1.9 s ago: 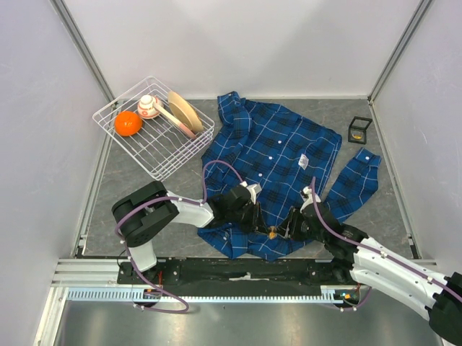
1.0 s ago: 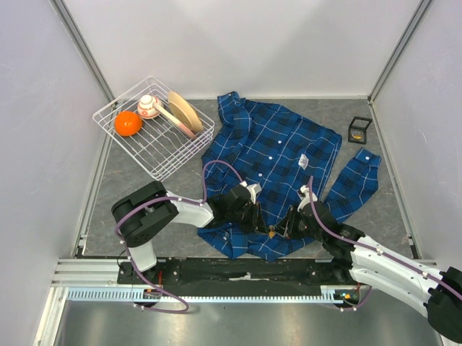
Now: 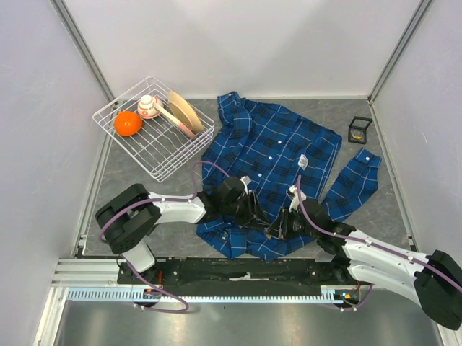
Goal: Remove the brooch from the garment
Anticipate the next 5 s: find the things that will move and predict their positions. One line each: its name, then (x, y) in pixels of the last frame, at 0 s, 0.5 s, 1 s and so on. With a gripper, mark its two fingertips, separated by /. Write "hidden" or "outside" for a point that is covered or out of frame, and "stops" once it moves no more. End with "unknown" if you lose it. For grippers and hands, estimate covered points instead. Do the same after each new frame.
robot's left gripper: (263, 227)/(270, 223) (264, 234)/(272, 229) (267, 237)/(273, 233) (268, 235)/(268, 234) (264, 238)/(264, 238) (264, 238)/(264, 238) (264, 238)/(264, 238) (262, 240)/(262, 240) (262, 240)/(262, 240) (260, 242)/(260, 242) (265, 240)/(265, 240)

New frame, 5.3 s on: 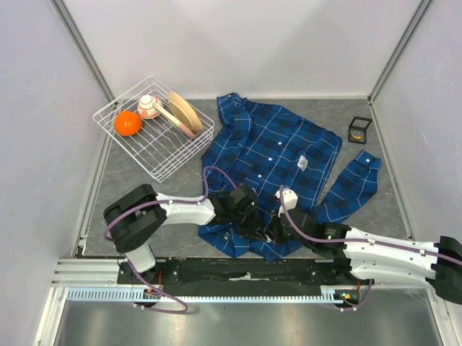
round gold and white brooch: (268, 236) (267, 236) (266, 236) (263, 236) (262, 236) (262, 236) (263, 236) (266, 235) (263, 231) (255, 232) (252, 226)
robot's left gripper: (266, 239)/(266, 239) (266, 239)/(266, 239) (265, 239)/(265, 239) (262, 240)/(262, 240) (260, 239)/(260, 239) (260, 239)/(260, 239) (262, 239)/(262, 239) (265, 238)/(265, 238) (260, 236)/(260, 236) (255, 240)/(255, 240) (247, 233)/(247, 233)
robot's right gripper: (265, 230)/(265, 230) (269, 232)/(269, 232) (268, 234)/(268, 234) (264, 235)/(264, 235) (261, 234)/(261, 234) (261, 235)/(261, 235) (262, 235)/(262, 235) (266, 230)/(269, 229) (270, 228)/(276, 227) (285, 227)/(290, 230) (291, 224)/(297, 227)

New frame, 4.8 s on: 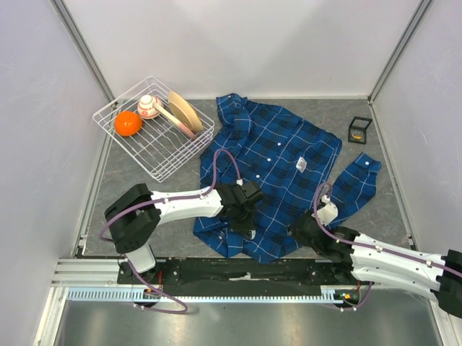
round gold and white brooch: (251, 234) (254, 220) (260, 213) (258, 218) (257, 217) (258, 214) (263, 211) (261, 215) (258, 218) stops
robot's left gripper: (250, 236)/(250, 236) (255, 217)/(255, 217) (255, 217)/(255, 217) (254, 223)/(254, 223) (253, 223)/(253, 223) (252, 220)/(252, 220) (251, 219)/(251, 219) (249, 215)/(250, 217) (253, 218)/(253, 221) (250, 215)/(251, 218) (254, 216)/(255, 217)
robot's right gripper: (289, 227)/(293, 230) (276, 215)/(288, 215) (256, 227)/(261, 217) (258, 222)/(259, 219) (255, 221)/(255, 221) (255, 217)/(255, 217) (258, 213)/(258, 213) (259, 219)/(259, 219) (255, 221)/(255, 221) stops

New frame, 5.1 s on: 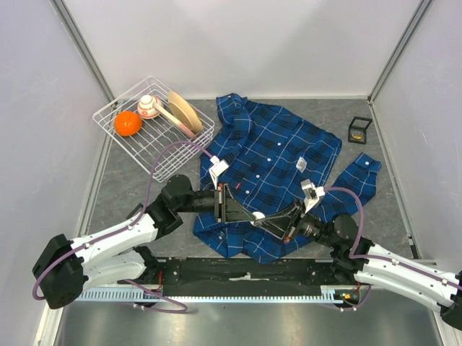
round gold and white brooch: (258, 218) (258, 217) (257, 217) (255, 216) (249, 215) (234, 208) (217, 198) (214, 198) (214, 198) (214, 198) hidden
robot's left gripper: (255, 217)/(255, 217) (254, 215)/(254, 215) (253, 215)/(253, 215) (251, 216)/(251, 216) (247, 212)/(247, 212) (231, 210)/(231, 210) (213, 199)/(213, 199) (212, 199)/(212, 199) stops
robot's right gripper: (255, 222)/(255, 222) (256, 218)/(256, 218) (256, 218)/(256, 218) (253, 217)/(253, 217) (254, 217)/(258, 214) (243, 203)/(254, 201) (228, 197)/(236, 202) (222, 189)/(226, 194) (218, 192)/(220, 195) (215, 195)/(218, 198) (214, 196)/(216, 199)

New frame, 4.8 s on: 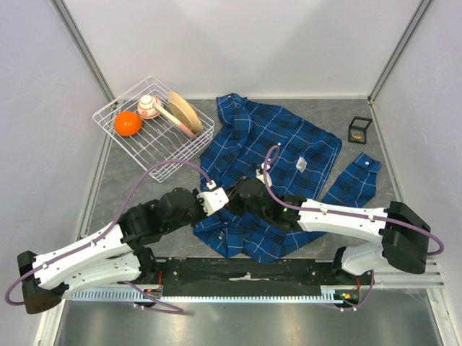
round gold and white brooch: hidden hidden hidden (173, 210) (149, 218) (144, 228) (144, 227) (145, 223) stops
robot's left gripper: (211, 204)/(211, 204) (211, 203)/(211, 203) (201, 194)/(212, 208) (139, 177)/(157, 185) (135, 178)/(154, 182) (146, 175)/(167, 179) (148, 175)/(169, 179) (149, 175)/(169, 179) (150, 175)/(170, 180) (153, 176)/(173, 181) (154, 176)/(174, 181)
robot's right gripper: (215, 197)/(216, 199) (213, 198)/(213, 198) (207, 201)/(207, 201) (171, 206)/(171, 206) (151, 217)/(151, 217) (148, 224)/(148, 224) (148, 223)/(148, 223) (150, 219)/(150, 219) stops

